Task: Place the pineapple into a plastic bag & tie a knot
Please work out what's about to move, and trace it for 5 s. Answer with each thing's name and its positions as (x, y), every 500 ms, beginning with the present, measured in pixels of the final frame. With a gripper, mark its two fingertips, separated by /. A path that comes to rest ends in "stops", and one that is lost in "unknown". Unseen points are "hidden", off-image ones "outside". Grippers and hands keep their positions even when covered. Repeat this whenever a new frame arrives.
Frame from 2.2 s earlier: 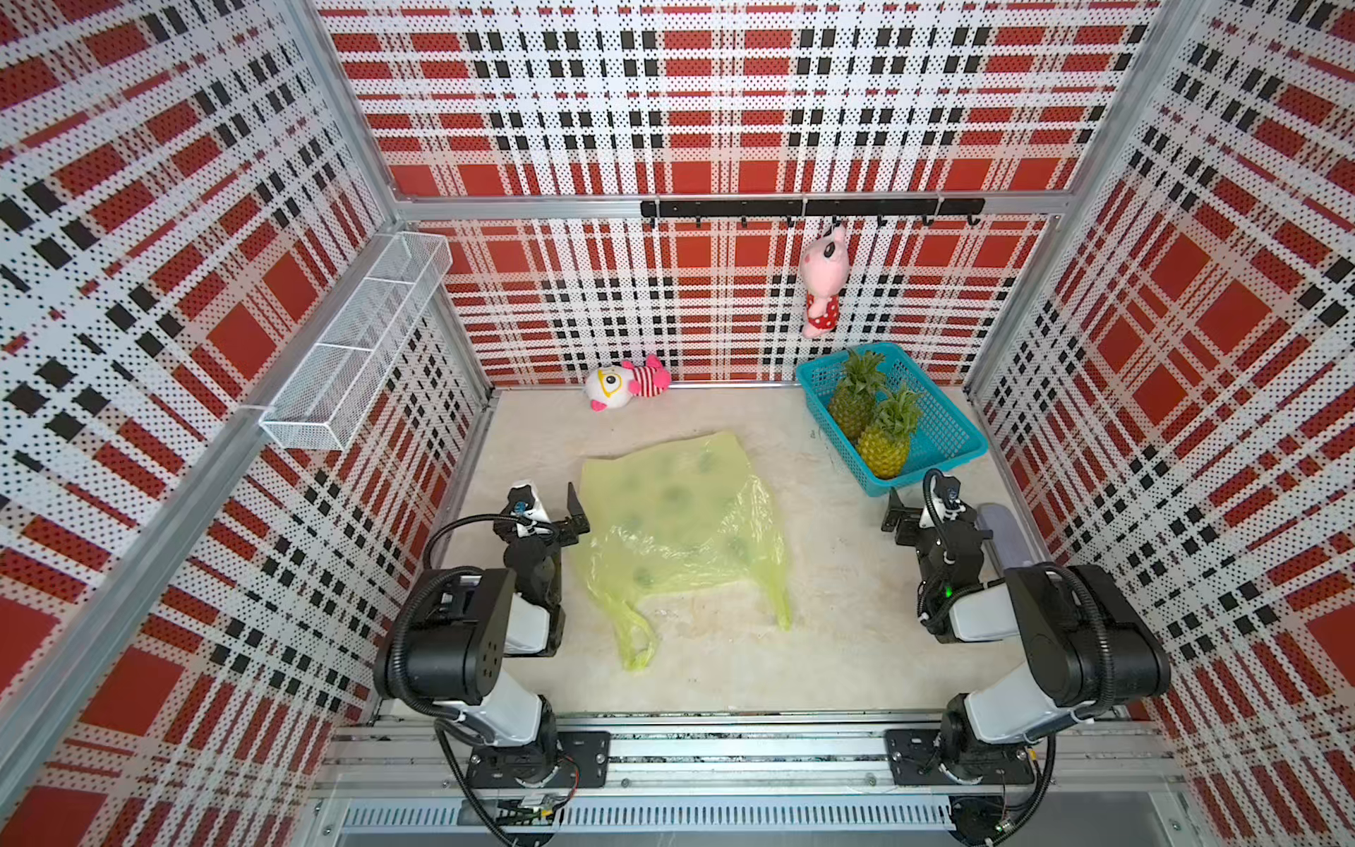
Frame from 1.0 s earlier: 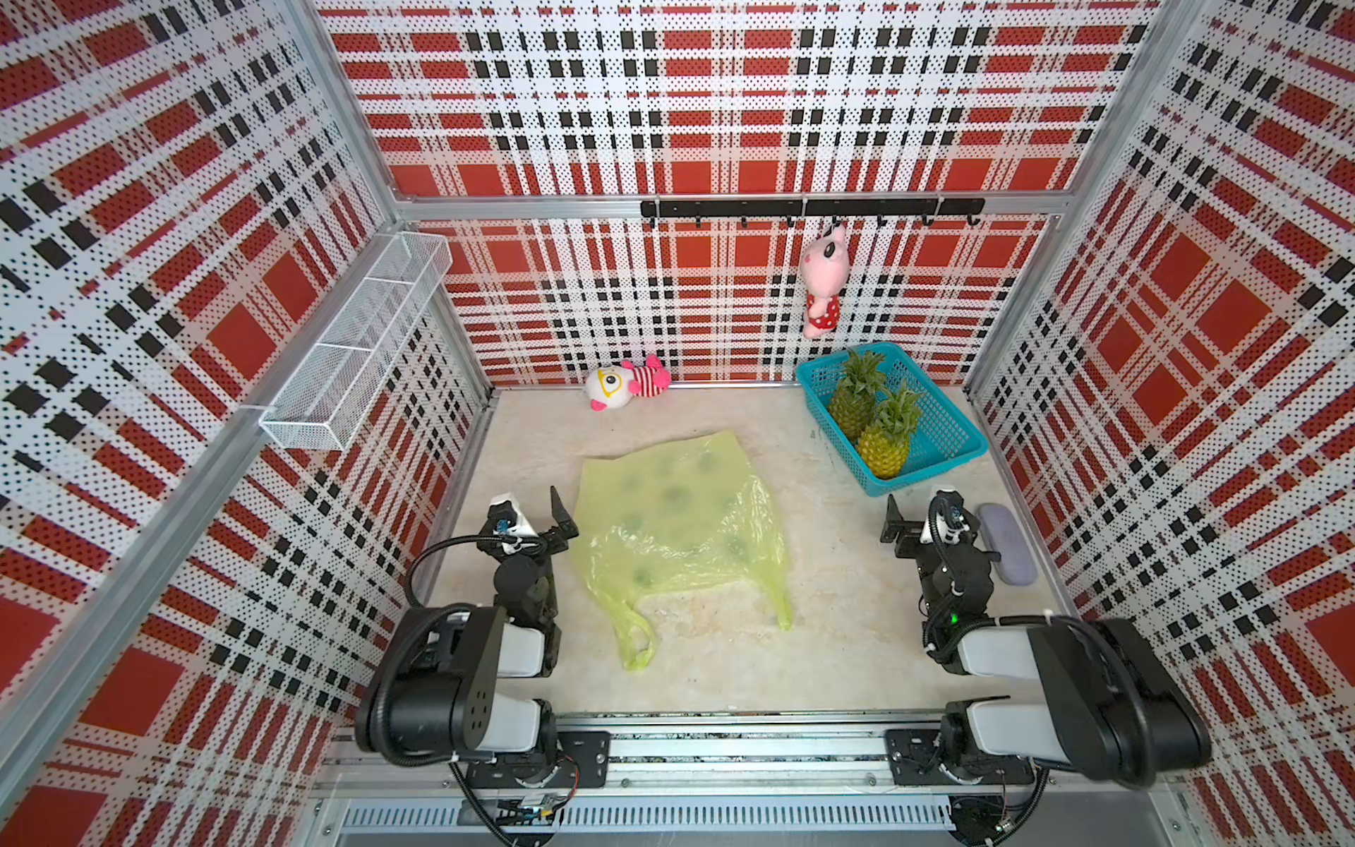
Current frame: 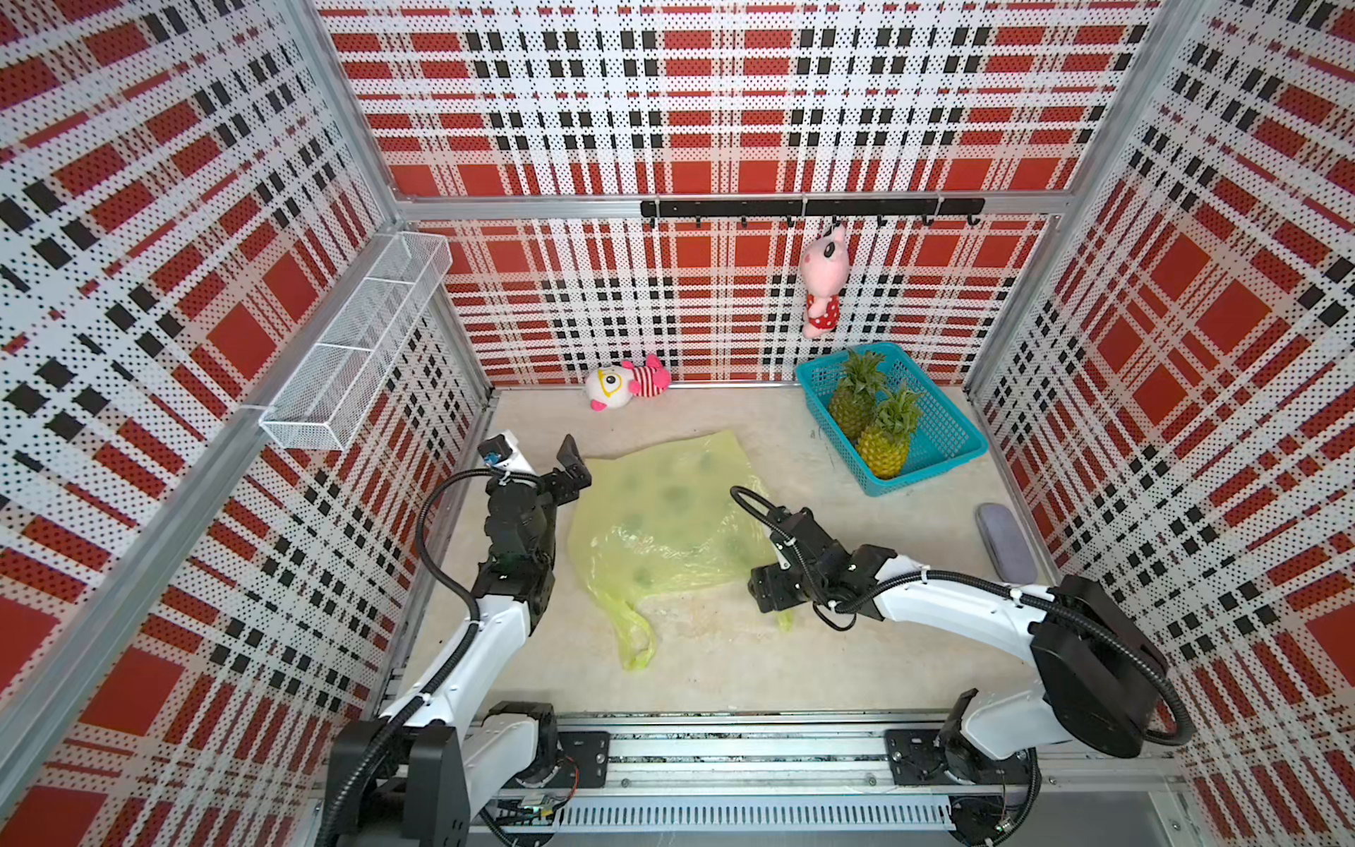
yellow-green plastic bag: (675, 527) (682, 505) (679, 478) (672, 473) (672, 473) (672, 474) (675, 476) (680, 479) (685, 477) (698, 475) (714, 476)
yellow pineapple: (887, 434) (887, 434) (887, 434) (887, 434) (887, 434) (887, 434) (887, 434) (889, 436) (891, 440) (857, 444) (766, 461)
robot's left gripper: (521, 458)/(572, 439) (566, 436)/(620, 435) (668, 450)/(717, 479) (668, 468)/(716, 492) (662, 464)/(667, 465) (668, 419)/(669, 420) (687, 445)/(688, 446) (691, 457)/(692, 457) (694, 451)/(695, 451) (704, 438)/(705, 439) (719, 434)/(720, 435)
robot's right gripper: (752, 586)/(790, 574) (760, 532)/(761, 532) (752, 438)/(753, 439) (751, 432)/(751, 433) (763, 435)/(764, 436) (815, 378)/(857, 389) (890, 374)/(941, 386) (892, 400)/(912, 404) (920, 380)/(925, 381) (852, 425)/(857, 425) (778, 418)/(782, 416)

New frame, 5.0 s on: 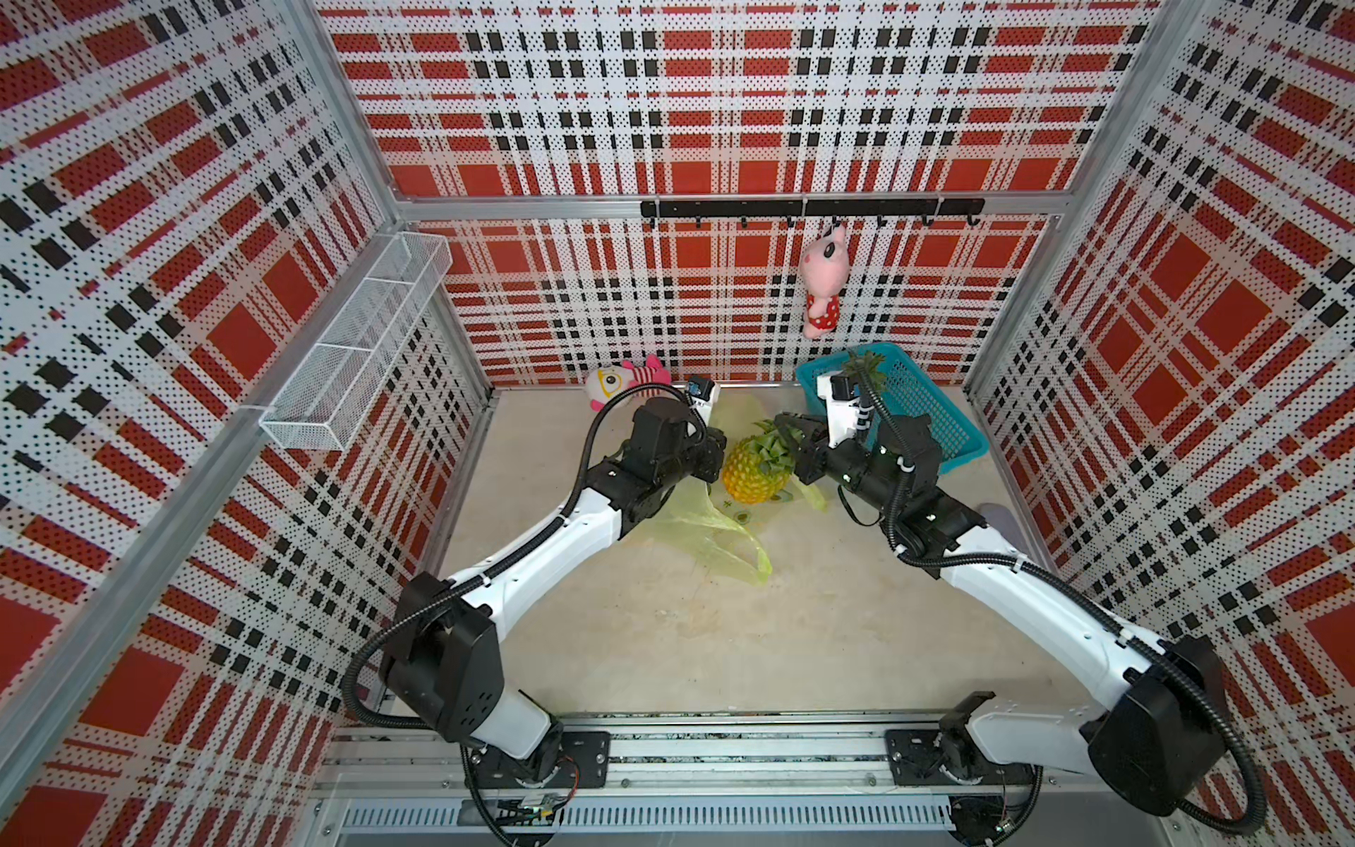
greenish-brown pineapple: (853, 396) (853, 396) (853, 396) (853, 396) (853, 396) (851, 397) (862, 396) (888, 396) (835, 458) (764, 473) (728, 477)
robot's left gripper: (719, 434)/(720, 434) (722, 425)/(723, 425) (719, 448)/(720, 449) (717, 456)/(718, 457) (718, 460)/(719, 461) (714, 474)/(715, 474) (711, 473)/(712, 474) (712, 473)/(713, 474) (711, 472)/(712, 473) (711, 468)/(713, 469) (694, 459)/(695, 460)
robot's right gripper: (777, 418)/(781, 417) (763, 434)/(767, 431) (744, 443)/(759, 434) (837, 364)/(882, 366) (857, 353)/(900, 361) (850, 354)/(883, 359) (869, 355)/(873, 356) (917, 349)/(922, 349) (842, 430)/(846, 430) (782, 440)/(785, 439) (738, 461)/(741, 459)

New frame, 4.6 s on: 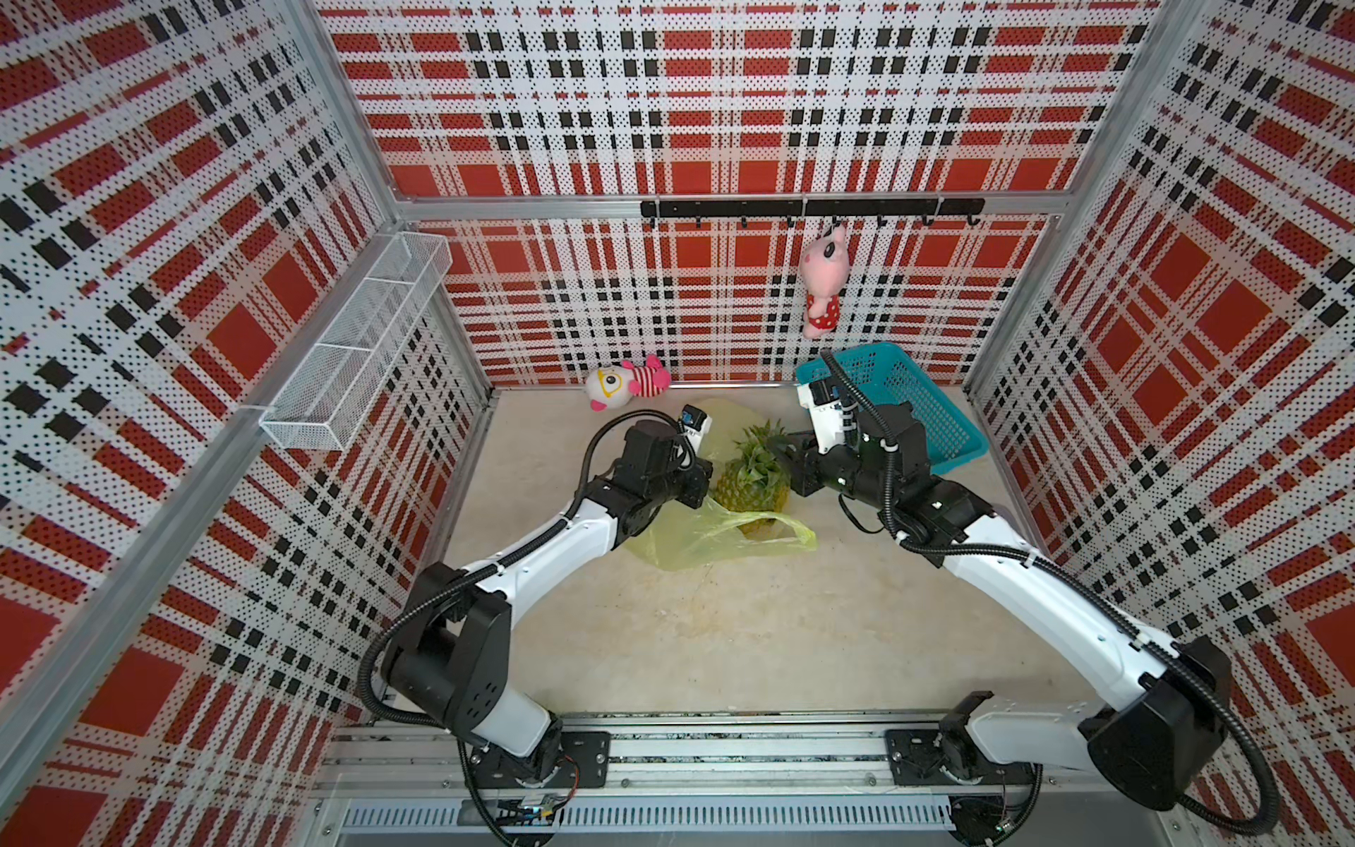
yellow-green plastic bag: (714, 487) (710, 485) (712, 484) (707, 479) (703, 473) (705, 473) (704, 475) (703, 476) (712, 478) (733, 464) (728, 440)
greenish-brown pineapple: (747, 472) (724, 479) (717, 482) (716, 481) (714, 481) (714, 481) (714, 481) (712, 481) (707, 481) (715, 471) (707, 450)
robot's left gripper: (709, 466)/(710, 466) (694, 459)/(695, 459) (665, 436)/(694, 442) (736, 446)/(793, 473) (778, 497)/(819, 519) (772, 506)/(789, 515) (768, 502)/(770, 502) (754, 496)/(755, 497) (744, 492)/(745, 492) (657, 403)/(659, 403) (645, 319)/(647, 319)
robot's right gripper: (769, 443)/(772, 441) (731, 462)/(734, 460) (742, 422)/(778, 410) (846, 438)/(882, 449) (874, 440)/(909, 461) (871, 437)/(906, 458) (822, 425)/(858, 416) (793, 442)/(821, 429) (810, 435)/(812, 434) (835, 361)/(837, 361) (823, 299)/(824, 299)

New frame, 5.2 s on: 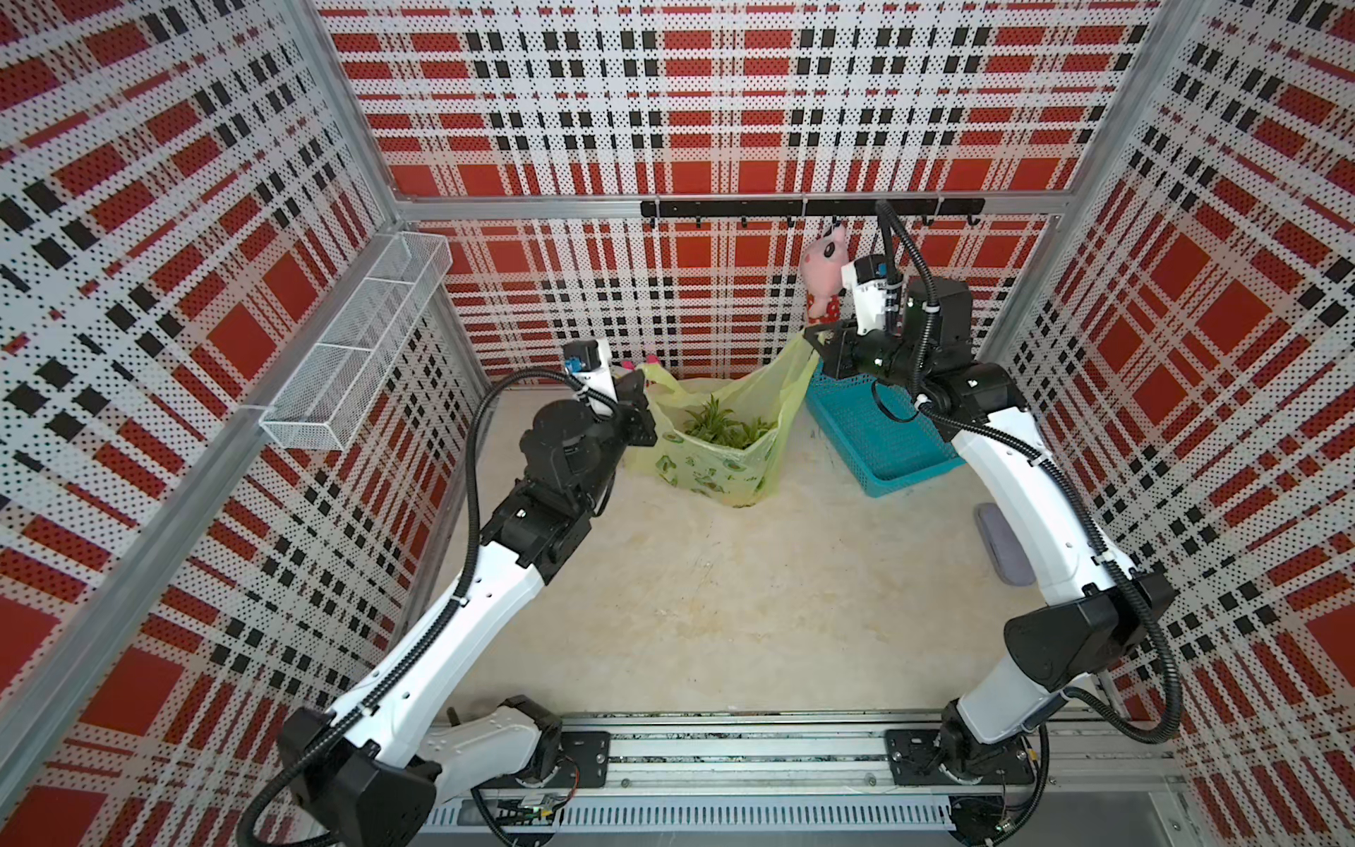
yellow-green plastic bag: (722, 432) (701, 457) (703, 455) (706, 447) (709, 438) (705, 440) (701, 441) (697, 443) (720, 451) (733, 462) (733, 464)
yellow pineapple: (743, 457) (735, 459) (735, 459) (737, 459) (739, 459) (730, 457) (722, 454) (714, 451) (745, 465) (764, 473) (766, 474)
greenish-brown pineapple: (701, 443) (684, 449) (684, 449) (685, 449) (686, 449) (678, 449) (670, 449) (663, 449) (686, 459) (705, 459) (707, 459)
robot's left gripper: (639, 372)/(640, 372) (629, 443)/(636, 442) (596, 395)/(654, 402) (649, 423)/(676, 431) (617, 365)/(619, 365) (595, 306)/(597, 306) (620, 381)/(622, 380) (624, 406)/(625, 406) (640, 405)/(641, 405) (656, 398)/(657, 398) (680, 391)/(683, 391)
robot's right gripper: (808, 330)/(809, 330) (763, 404)/(764, 404) (763, 397)/(765, 396) (765, 396)/(766, 396) (793, 352)/(794, 352) (816, 287)/(818, 287) (791, 348)/(792, 348) (786, 362)/(788, 362) (827, 349)/(828, 349) (783, 391)/(784, 390) (762, 409)/(786, 395)

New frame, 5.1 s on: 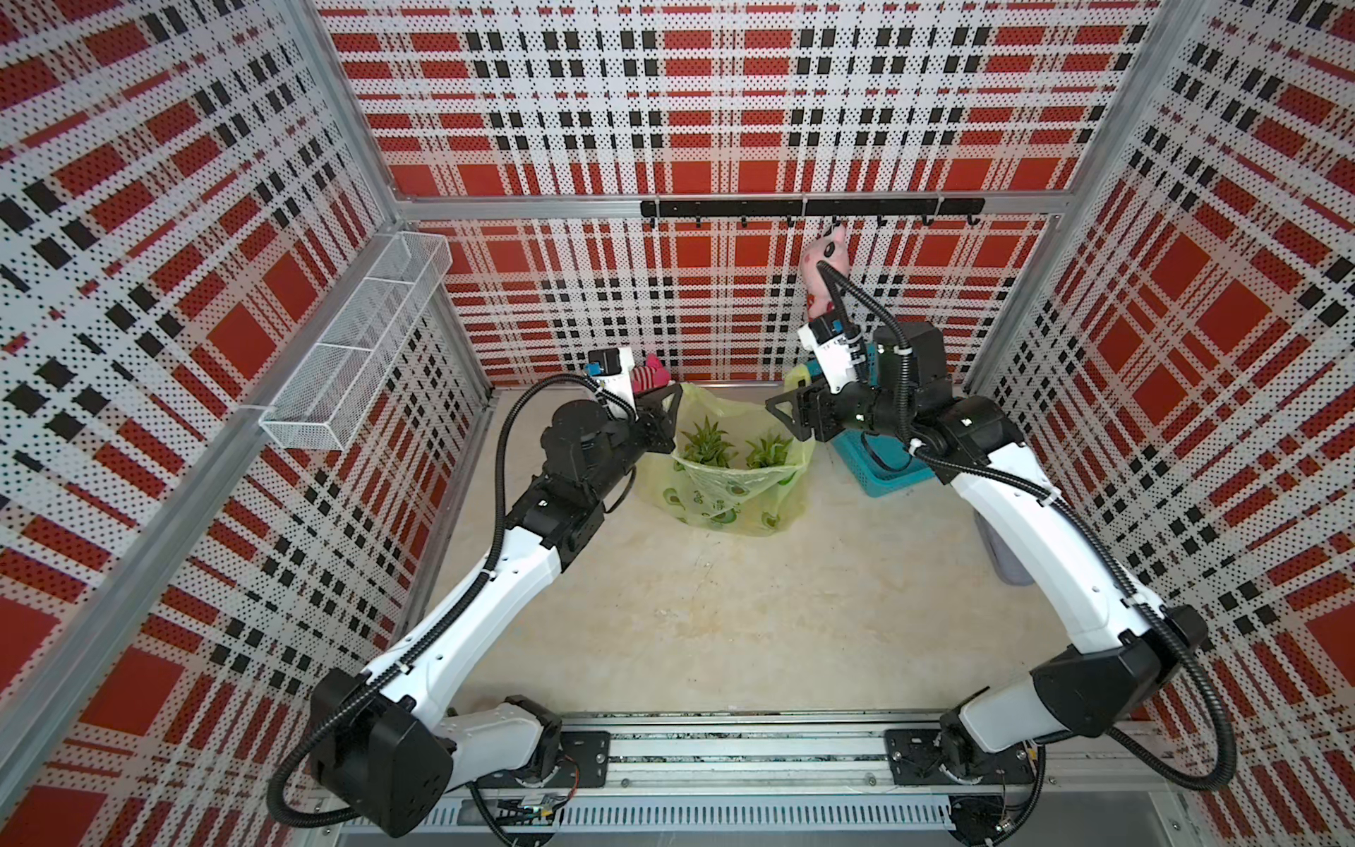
robot's left gripper: (672, 389)/(682, 389) (571, 385)/(613, 379) (530, 424)/(572, 402) (529, 428)/(572, 406) (536, 428)/(581, 409) (643, 426)/(696, 443) (758, 448)/(808, 486) (804, 430)/(838, 454) (830, 433)/(832, 434) (752, 450)/(754, 450) (740, 449)/(754, 454)
robot's right gripper: (768, 404)/(799, 386) (766, 348)/(809, 330) (643, 436)/(678, 400) (619, 463)/(647, 422) (642, 423)/(643, 421) (712, 359)/(714, 358) (708, 357)/(709, 356) (716, 346)/(717, 345) (716, 346)/(717, 345) (738, 339)/(739, 338) (750, 373)/(751, 373)

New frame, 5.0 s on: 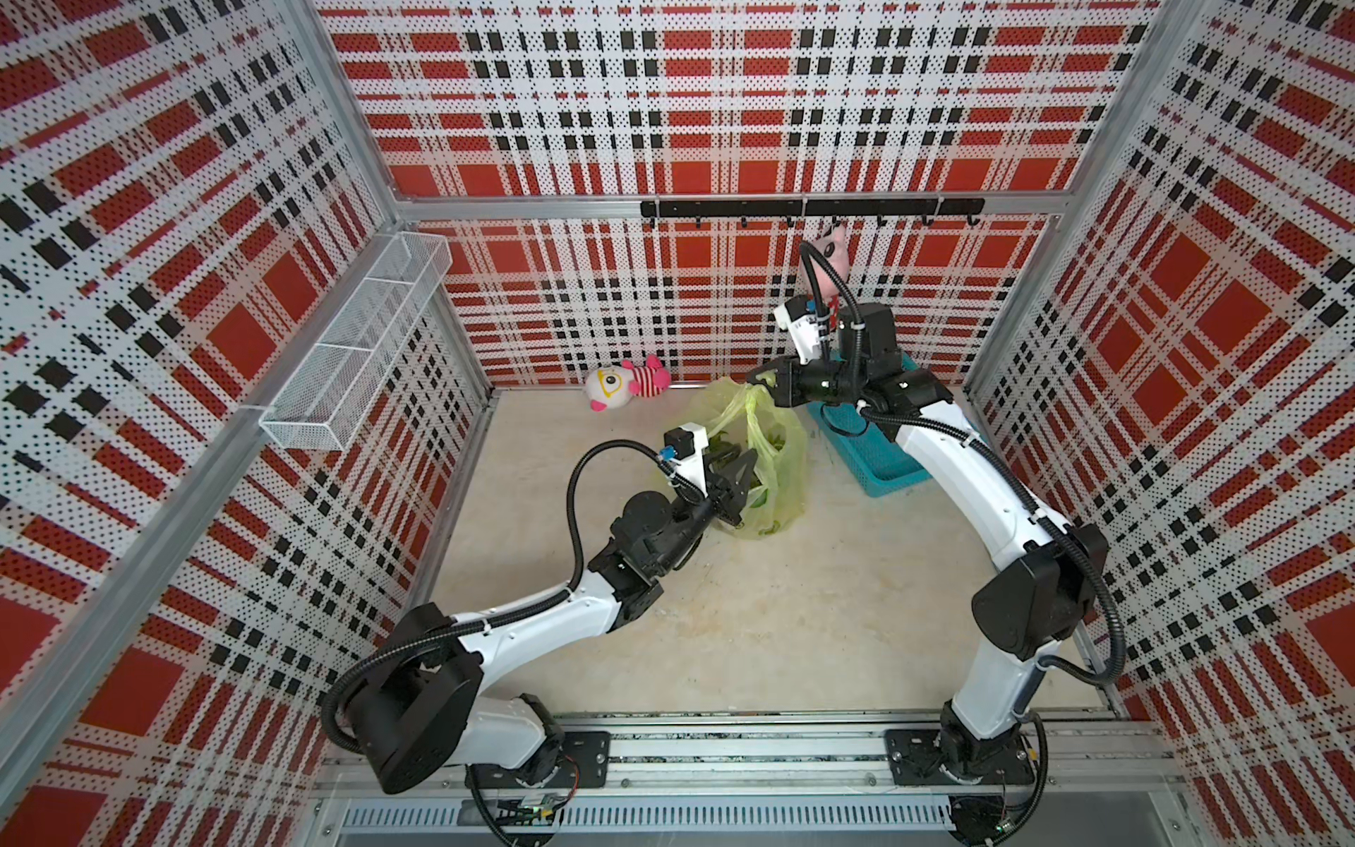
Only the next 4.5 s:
robot's left gripper: (739, 447)/(755, 453) (730, 400)/(756, 406) (748, 419)/(762, 419) (737, 409)/(738, 409) stops
robot's right gripper: (749, 376)/(750, 375) (744, 382)/(745, 382) (744, 381)/(745, 381) (749, 378)/(754, 376) (753, 379)/(762, 376) (756, 381)/(767, 378) (763, 374)/(765, 373) (743, 429)/(744, 428) (730, 467)/(732, 467) (735, 421)/(740, 420)

